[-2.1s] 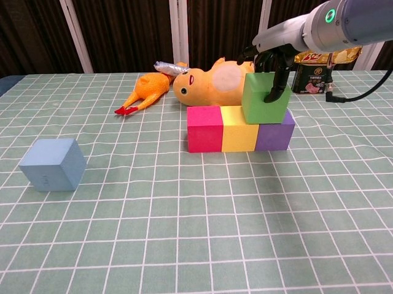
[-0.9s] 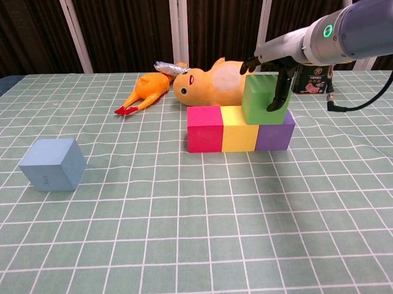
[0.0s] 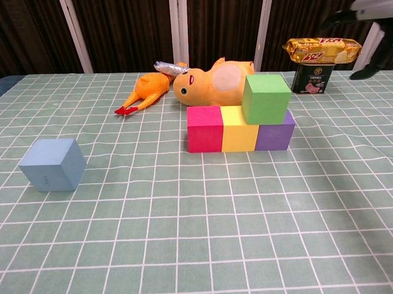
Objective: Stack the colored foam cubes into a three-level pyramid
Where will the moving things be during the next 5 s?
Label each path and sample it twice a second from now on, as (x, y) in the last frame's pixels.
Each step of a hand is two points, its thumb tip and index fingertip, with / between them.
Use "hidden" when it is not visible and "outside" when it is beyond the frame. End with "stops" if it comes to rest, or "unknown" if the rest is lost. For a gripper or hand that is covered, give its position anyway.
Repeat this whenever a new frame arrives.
light blue foam cube: (53, 165) (53, 165) (53, 165) (53, 165) (53, 165) (53, 165) (54, 165) (58, 161) (88, 132) (148, 97) (195, 89)
left robot hand: outside outside outside (17, 163)/(31, 122) (27, 168)/(41, 130) (37, 175)/(52, 139) (40, 178)/(56, 142) (46, 169)/(59, 137) (76, 138)/(86, 107) (142, 100)/(146, 70) (191, 92)/(191, 64)

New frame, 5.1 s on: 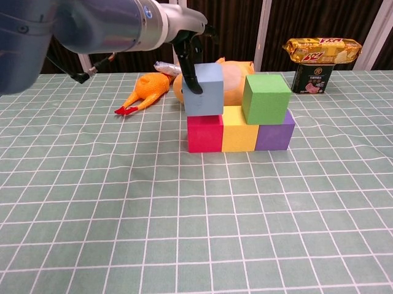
light blue foam cube: (203, 89) (215, 94) (221, 96) (223, 97) (225, 99) (226, 100) (228, 100) stops
left robot hand: (200, 92)/(199, 64) (212, 97)/(210, 69) (218, 99)/(216, 71) (221, 100)/(217, 72) (222, 101)/(219, 73) (224, 103)/(220, 75) (227, 102)/(223, 74) (226, 105)/(225, 71) (222, 108)/(225, 68) (212, 108)/(214, 72) (198, 107)/(201, 70)

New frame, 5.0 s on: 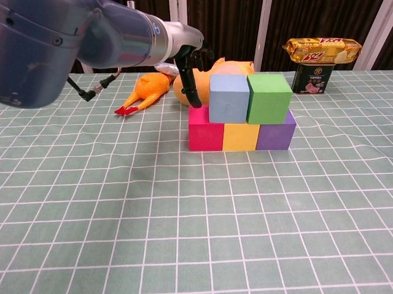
left robot hand: (198, 107)/(201, 70) (170, 111)/(174, 76) (144, 127)/(151, 93) (143, 152)/(150, 118) (153, 167)/(161, 132) (163, 173)/(171, 138) (170, 176)/(177, 141) (171, 176)/(179, 140) (154, 158)/(165, 122) (144, 140)/(155, 103) (172, 151)/(180, 113)

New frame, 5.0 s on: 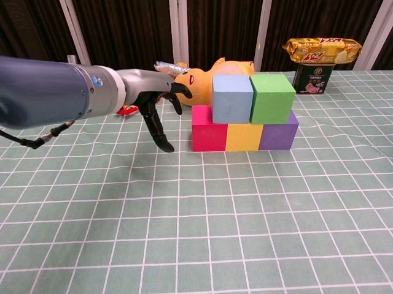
left robot hand: (172, 151)/(180, 113) (185, 154)/(191, 116) (191, 154)/(197, 116) (190, 153)/(196, 115) (191, 151)/(197, 113) (195, 150)/(200, 113) (197, 152)/(202, 114) (199, 152)/(204, 114) (201, 152)/(205, 114) (184, 141)/(191, 102) (110, 112)/(121, 55)

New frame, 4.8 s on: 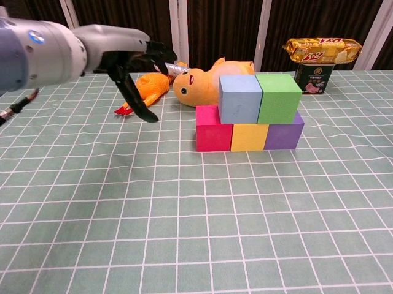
pink foam cube: hidden hidden hidden hidden hidden hidden hidden (392, 49) (337, 31) (302, 35) (278, 44)
left robot hand: (155, 120)/(166, 73) (41, 100)/(54, 26) outside outside outside outside outside outside outside outside outside
right robot hand: outside outside outside outside outside outside outside outside (338, 29)/(319, 3) (311, 36)/(299, 9) (283, 45)/(276, 19)

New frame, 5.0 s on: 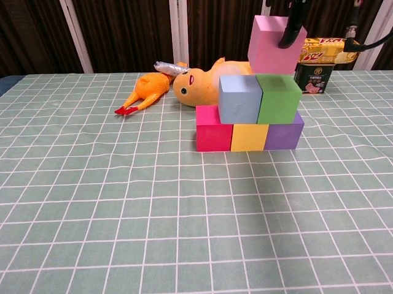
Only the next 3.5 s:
pink foam cube: (276, 45) (261, 56) (267, 58) (270, 61) stops
right robot hand: (281, 46)/(274, 20) (267, 58)/(262, 31) (273, 60)/(268, 33) (275, 63)/(270, 36) (275, 65)/(270, 38) (275, 67)/(270, 39) (278, 71)/(264, 35) (294, 49)/(279, 10)

